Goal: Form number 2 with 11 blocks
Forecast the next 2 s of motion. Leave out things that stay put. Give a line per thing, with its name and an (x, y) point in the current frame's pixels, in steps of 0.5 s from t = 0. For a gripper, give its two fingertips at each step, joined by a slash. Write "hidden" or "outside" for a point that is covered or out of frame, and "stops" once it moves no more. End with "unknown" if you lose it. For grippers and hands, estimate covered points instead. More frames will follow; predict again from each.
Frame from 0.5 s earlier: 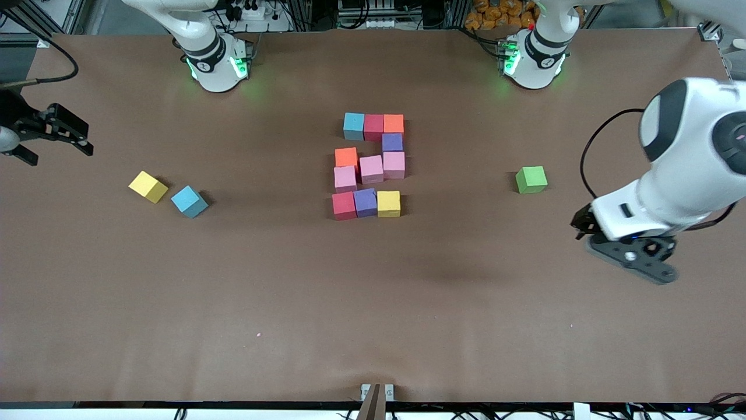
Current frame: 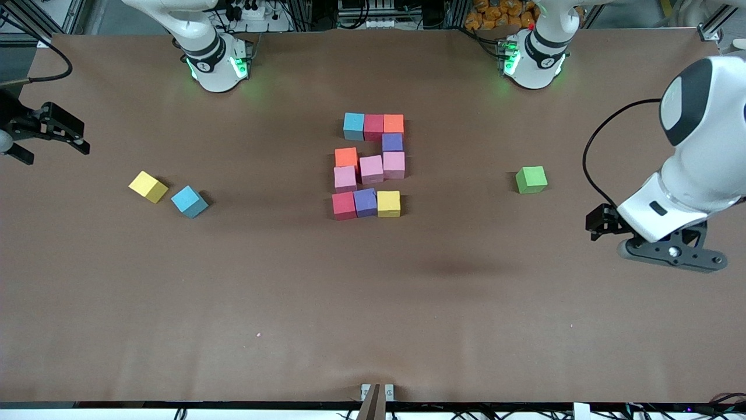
robot's left gripper: (595, 238)/(645, 247) (613, 197)/(666, 197) (627, 178)/(679, 175) (629, 177)/(679, 173) (634, 177)/(684, 172)

